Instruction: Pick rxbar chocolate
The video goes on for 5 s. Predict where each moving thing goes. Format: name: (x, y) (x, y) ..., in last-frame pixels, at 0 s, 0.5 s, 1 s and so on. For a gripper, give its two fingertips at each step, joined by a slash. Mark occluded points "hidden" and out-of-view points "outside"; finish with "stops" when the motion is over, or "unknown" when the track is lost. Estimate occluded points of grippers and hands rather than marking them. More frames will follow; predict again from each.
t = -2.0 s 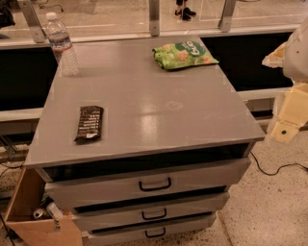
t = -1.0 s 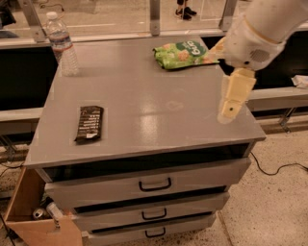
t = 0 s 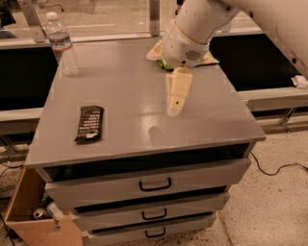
black chocolate rxbar: (90, 124) (90, 124) (90, 124) (90, 124) (90, 124) (90, 124) (90, 124) (83, 119) (78, 113) (83, 104) (87, 106)
robot gripper: (147, 57)/(172, 113) (125, 58)/(155, 111) (103, 64)/(136, 112) (82, 73)/(121, 116) (64, 82)/(110, 123) (61, 94)/(106, 126) (68, 111)/(102, 128) (74, 112)/(92, 123) (71, 107)/(85, 118) (82, 98)/(85, 101) (93, 84)/(95, 86)

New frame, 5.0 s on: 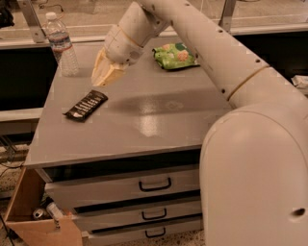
black chocolate rxbar: (87, 106) (87, 106) (87, 106) (87, 106) (87, 106) (87, 106) (87, 106) (86, 106) (86, 105) (87, 104) (90, 99)
robot gripper: (93, 84)/(95, 86) (94, 80)/(96, 82) (92, 84)/(94, 86) (79, 76)/(101, 99) (69, 72)/(106, 106) (67, 78)/(104, 109) (75, 93)/(96, 111) (79, 98)/(93, 110) (79, 98)/(92, 110) (80, 96)/(93, 109) (84, 90)/(97, 104)

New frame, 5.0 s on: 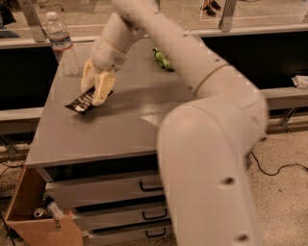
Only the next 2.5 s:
black chocolate rxbar: (90, 99) (98, 82) (105, 78) (115, 75) (122, 69) (127, 65)
robot gripper: (84, 90)/(97, 104) (93, 70)/(104, 91) (102, 63)/(111, 87) (111, 60)/(119, 85) (118, 55)/(126, 79) (123, 52)/(130, 76)

